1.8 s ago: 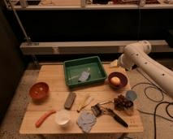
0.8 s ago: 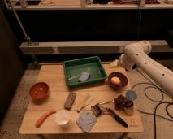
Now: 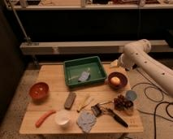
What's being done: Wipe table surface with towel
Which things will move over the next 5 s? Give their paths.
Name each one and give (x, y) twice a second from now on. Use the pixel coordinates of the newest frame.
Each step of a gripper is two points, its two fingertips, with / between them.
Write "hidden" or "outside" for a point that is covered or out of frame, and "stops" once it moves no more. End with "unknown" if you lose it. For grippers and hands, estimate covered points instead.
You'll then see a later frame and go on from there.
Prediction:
robot's right gripper: (127, 70)/(110, 68) (130, 71)/(110, 69) (130, 82)/(109, 81) (130, 83)/(109, 83) (123, 97)/(104, 100) (110, 118)/(97, 132) (103, 122)/outside (97, 125)/outside (77, 133)/outside (76, 129)/outside (84, 116)/(77, 137)

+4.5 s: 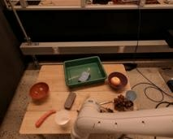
gray-blue towel: hidden (86, 121) hidden hidden (86, 121) (86, 121) (85, 120) (82, 119) (80, 118) (79, 117) (82, 117)
robot's right gripper: (76, 129)/outside (84, 116)/(77, 137) (85, 116)/(78, 137) (83, 116)/outside (85, 115)/(82, 137) (88, 113)/(84, 134) (87, 116)/(84, 131) (86, 121)/(85, 125) (83, 121)/(83, 123) (81, 118)/(81, 119) (85, 120)/(84, 121)

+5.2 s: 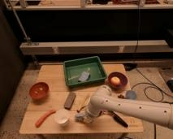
gray-blue towel: (83, 117) (81, 113) (81, 115) (82, 119) (83, 123) (85, 118) (80, 115) (79, 117) (83, 120) (87, 121) (85, 114)
white bowl: (62, 117) (62, 117) (62, 119) (61, 120) (60, 121) stops
robot's right gripper: (86, 119)/(85, 120) (84, 114)/(84, 115) (78, 115)/(78, 116) (78, 123)/(78, 124) (87, 124)/(86, 125) (90, 120)/(89, 121) (82, 115)/(81, 116) (80, 118)/(79, 119) (86, 125)/(85, 127) (91, 122)/(90, 124) (88, 114)/(88, 116)

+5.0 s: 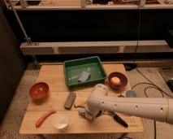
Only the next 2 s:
gray-blue towel: (85, 114) (83, 118) (82, 122) (85, 120) (88, 118)
robot's right gripper: (88, 114)/(88, 116) (84, 115)/(83, 116) (83, 123)/(83, 125) (90, 124)/(89, 125) (90, 115)/(90, 117)

